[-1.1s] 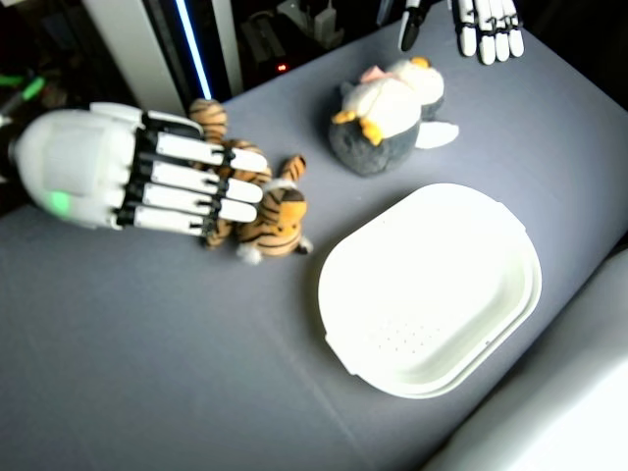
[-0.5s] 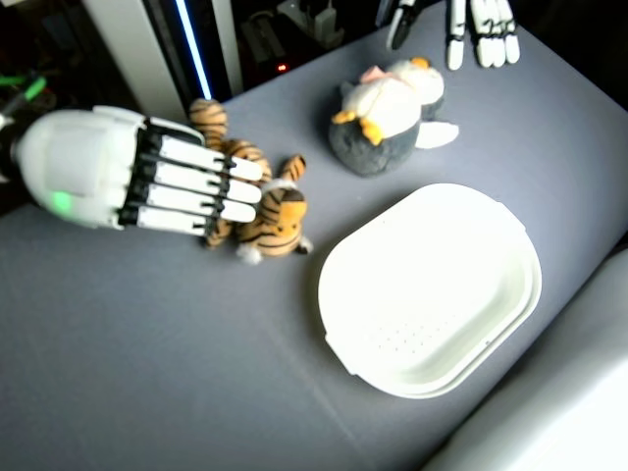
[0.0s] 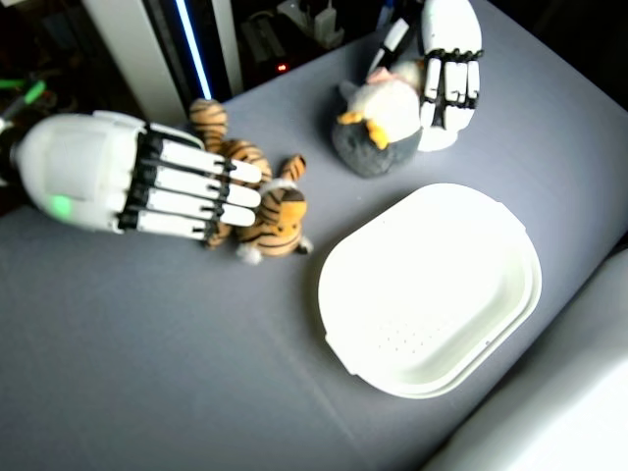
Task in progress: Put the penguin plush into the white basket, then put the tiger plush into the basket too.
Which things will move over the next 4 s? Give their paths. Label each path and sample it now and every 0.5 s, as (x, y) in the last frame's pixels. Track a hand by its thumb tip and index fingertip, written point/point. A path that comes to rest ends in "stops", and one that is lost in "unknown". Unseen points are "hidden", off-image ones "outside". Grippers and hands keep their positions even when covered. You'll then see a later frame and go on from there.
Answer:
penguin plush: (391, 116) (431, 113) (481, 129) (481, 184) (480, 207) stops
tiger plush: (249, 187) (249, 187) (249, 187) (249, 187) (249, 187) (249, 187) (248, 196) (278, 213) (341, 287)
left robot hand: (203, 145)/(259, 176) (202, 150)/(259, 177) (203, 154)/(260, 181) (203, 154)/(259, 181) (203, 142)/(261, 158) (217, 122)/(279, 112) (221, 156)/(273, 158) (251, 168)/(308, 172) (318, 238)/(392, 249)
right robot hand: (372, 77)/(427, 124) (426, 59)/(470, 92) (468, 65)/(525, 91) (457, 119)/(528, 143) (416, 93)/(495, 106) (397, 52)/(455, 51) (394, 51)/(458, 51) (393, 53)/(453, 55) (392, 58)/(448, 66)

